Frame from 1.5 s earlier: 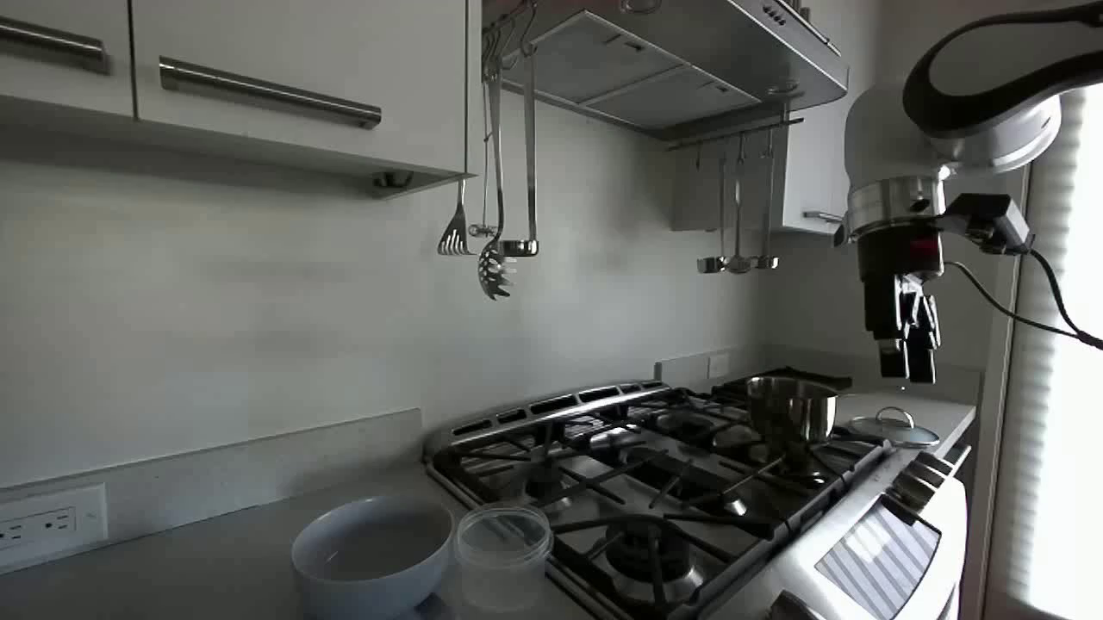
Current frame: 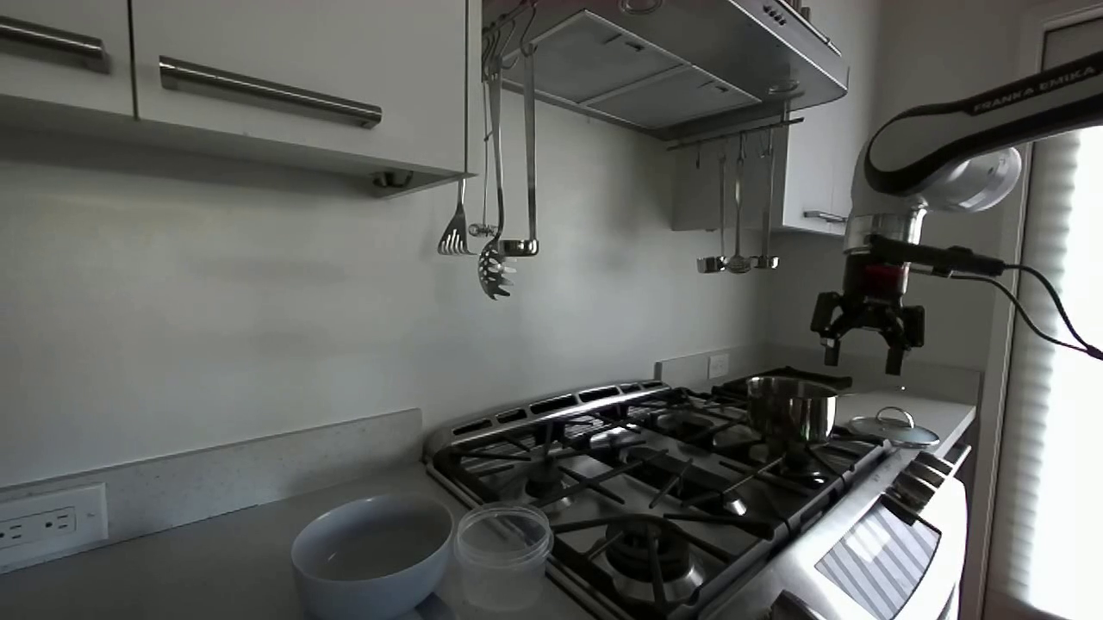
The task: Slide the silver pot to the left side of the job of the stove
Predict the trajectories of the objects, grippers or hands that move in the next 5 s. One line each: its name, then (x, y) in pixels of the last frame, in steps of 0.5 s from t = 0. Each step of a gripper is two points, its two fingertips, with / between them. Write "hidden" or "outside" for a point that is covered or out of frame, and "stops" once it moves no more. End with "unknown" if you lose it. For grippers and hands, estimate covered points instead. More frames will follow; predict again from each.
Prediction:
gripper: (889, 375)/(833, 367) (907, 379)/(843, 373) (912, 379)/(845, 372) (925, 381)/(861, 374) (916, 381)/(860, 375) (896, 383)/(849, 375) (894, 392)/(850, 383) (885, 395)/(843, 386) (876, 401)/(839, 392) (868, 402)/(836, 393) (860, 400)/(837, 393)

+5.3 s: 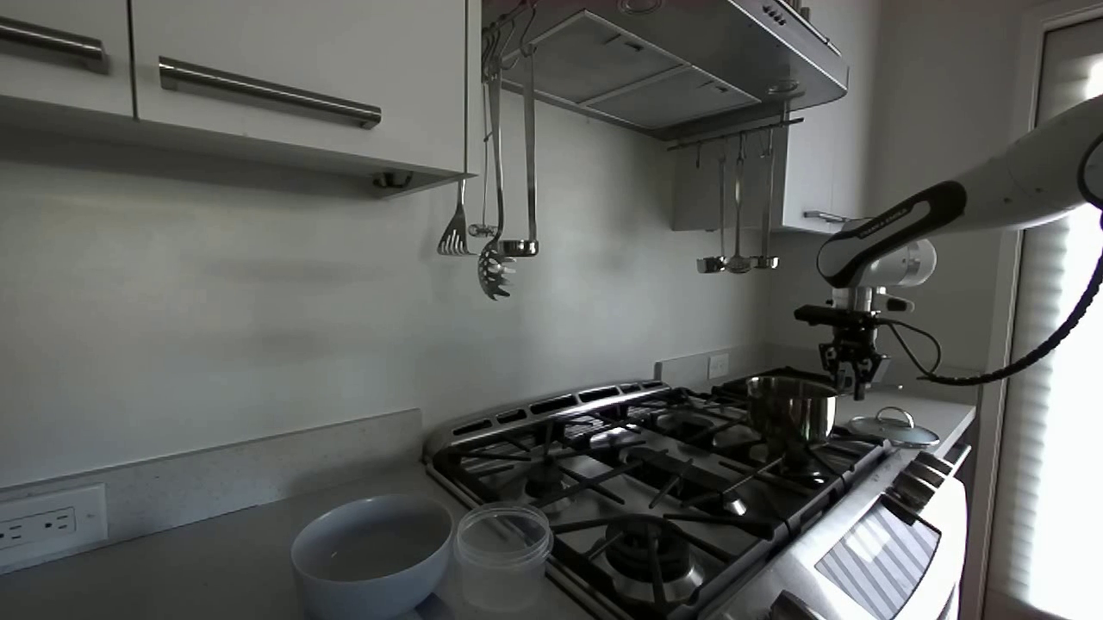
silver pot: (793, 410) (804, 417) (801, 417) (791, 419) (780, 424) (777, 430) (772, 434) (759, 436) (746, 438) (731, 443) (715, 451)
gripper: (858, 400)/(839, 394) (853, 399)/(839, 395) (851, 399)/(837, 395) (836, 400)/(822, 395) (823, 399)/(808, 395) (817, 403)/(800, 399) (811, 406)/(794, 402) (810, 406)/(793, 403) (789, 402)/(771, 399) (764, 406)/(747, 402) (746, 410)/(728, 406)

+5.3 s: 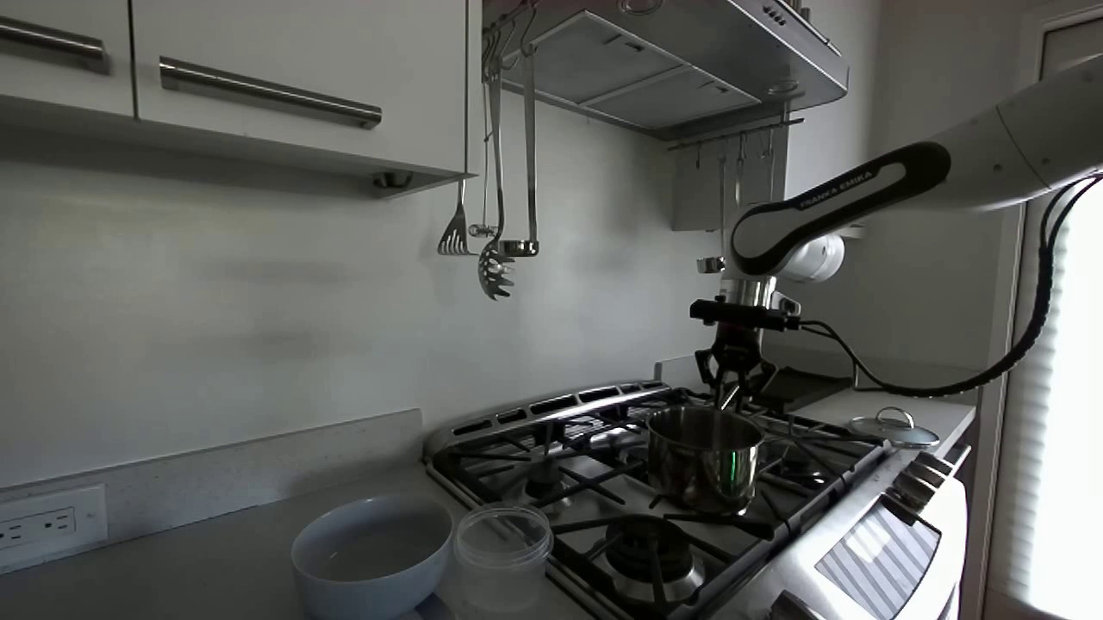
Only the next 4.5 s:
silver pot: (705, 456) (705, 458) (708, 460) (708, 460) (707, 467) (698, 471) (689, 475) stops
gripper: (737, 415)/(718, 411) (734, 413)/(716, 409) (740, 420)/(722, 416) (739, 421)/(720, 416) (734, 425)/(716, 420) (722, 428)/(703, 423) (714, 429)/(694, 424) (725, 418)/(681, 409) (749, 370)/(694, 362) (768, 320)/(711, 315)

